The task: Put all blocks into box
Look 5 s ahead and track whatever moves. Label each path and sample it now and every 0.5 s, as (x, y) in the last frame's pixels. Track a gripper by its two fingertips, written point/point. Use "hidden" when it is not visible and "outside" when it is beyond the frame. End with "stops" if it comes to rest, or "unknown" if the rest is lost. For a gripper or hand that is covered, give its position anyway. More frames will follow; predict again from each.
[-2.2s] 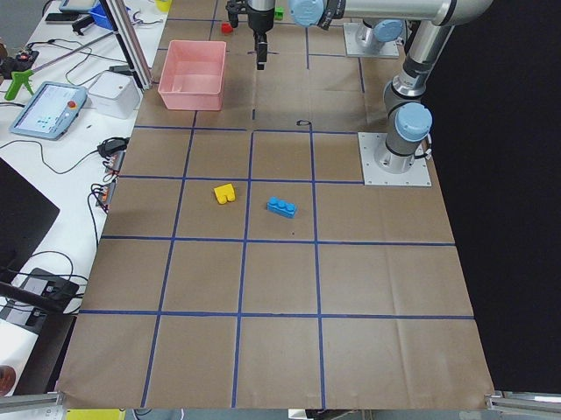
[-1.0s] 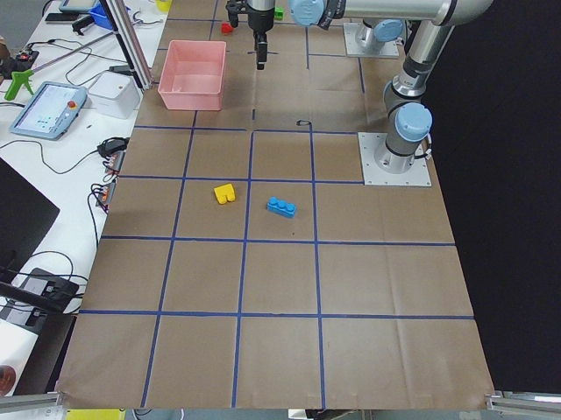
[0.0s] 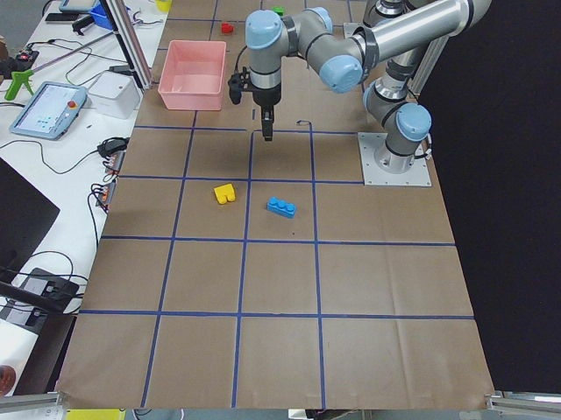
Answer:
blue block: (281, 207) (281, 207) (281, 207) (281, 207) (281, 207) (281, 207) (281, 207) (278, 206) (276, 206) (252, 160) (228, 114)
robot's left gripper: (268, 137)/(268, 115) (284, 175)/(286, 150) (280, 185)/(284, 161) (272, 197)/(279, 175) (269, 208)/(278, 187) (269, 215)/(278, 195) (273, 212)/(280, 198) (274, 210)/(278, 203) (265, 207)/(268, 199) (239, 162)/(241, 153) (217, 114)/(218, 105)
robot's right gripper: (270, 0)/outside outside outside (283, 1)/outside (282, 8)/outside (281, 10)/(281, 0) (279, 12)/(280, 2) (279, 14)/(280, 5) (279, 16)/(280, 9) (278, 10)/(278, 4) outside

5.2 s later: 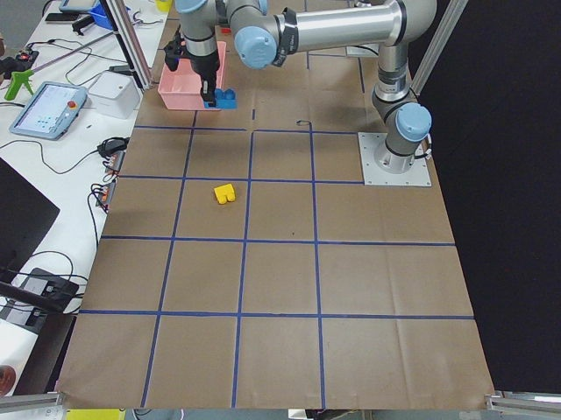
blue block: (220, 99) (199, 52) (194, 63) (195, 77) (198, 92) (198, 92) (198, 92) hidden hidden hidden hidden
green block: hidden hidden (230, 4) hidden hidden hidden hidden hidden hidden (187, 73) (187, 73)
robot's left gripper: (209, 99)/(210, 91) (193, 59)/(193, 53) (187, 64)/(187, 58) (191, 80)/(191, 74) (187, 76)/(187, 64) (180, 71)/(181, 54) (178, 95)/(180, 77) (181, 138)/(179, 118) (198, 160)/(192, 139) (218, 177)/(209, 157) (228, 190)/(219, 171)
robot's right gripper: outside outside (237, 2)/outside (221, 13)/(216, 10) (210, 21)/(204, 18) (200, 30)/(195, 28) (195, 42)/(187, 39) (197, 41)/(188, 37) (214, 17)/(207, 8) (235, 7)/outside (235, 20)/(234, 11)

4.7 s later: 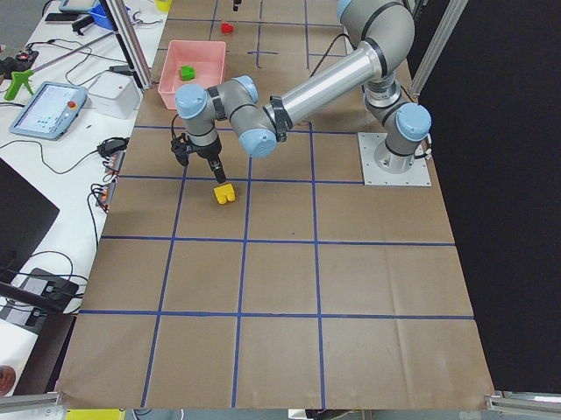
yellow block: (224, 193) (224, 193) (224, 193) (224, 193) (224, 193) (222, 191) (218, 187) (206, 162) (196, 136) (191, 111) (189, 94)
red block: (226, 28) (226, 28) (226, 28) (228, 24) (231, 19) (223, 22) (210, 31) hidden hidden (208, 80) (208, 80)
robot's left gripper: (223, 182)/(214, 162) (227, 194)/(219, 175) (225, 203)/(217, 184) (227, 203)/(219, 184) (227, 201)/(220, 186) (226, 199)/(221, 187) (221, 196)/(217, 184) (203, 180)/(200, 166) (194, 144)/(194, 129) (186, 117)/(189, 104) (186, 91)/(190, 80)
robot's right gripper: (237, 12)/(233, 2) (233, 25)/(232, 15) (228, 31)/(227, 22) (227, 31)/(226, 27) (232, 18)/(232, 15) (232, 16)/(231, 14) (211, 32)/(211, 30) (198, 45)/(197, 43) (200, 47)/(199, 41) (201, 41)/(200, 35) (226, 12)/(223, 3)

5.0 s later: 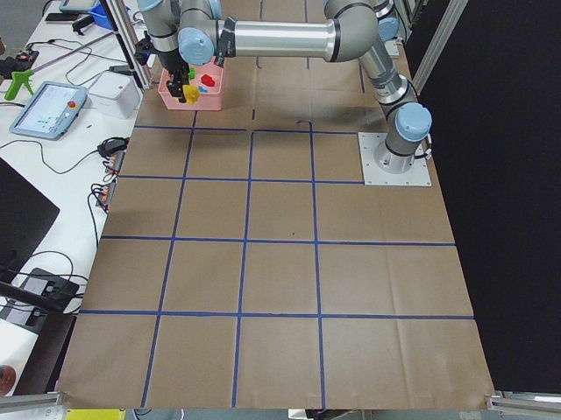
yellow block: (189, 94) (197, 68) (198, 71) (199, 74) (203, 78) (207, 83) stops
robot's left gripper: (186, 91)/(190, 80) (195, 72)/(198, 63) (196, 75)/(199, 66) (194, 81)/(197, 71) (192, 72)/(197, 58) (206, 71)/(212, 56) (248, 77)/(253, 61) (258, 74)/(263, 58) (258, 68)/(262, 51) stops
robot's right gripper: (226, 12)/(223, 3) outside outside (291, 4)/outside (292, 5)/outside (290, 4)/outside outside stops

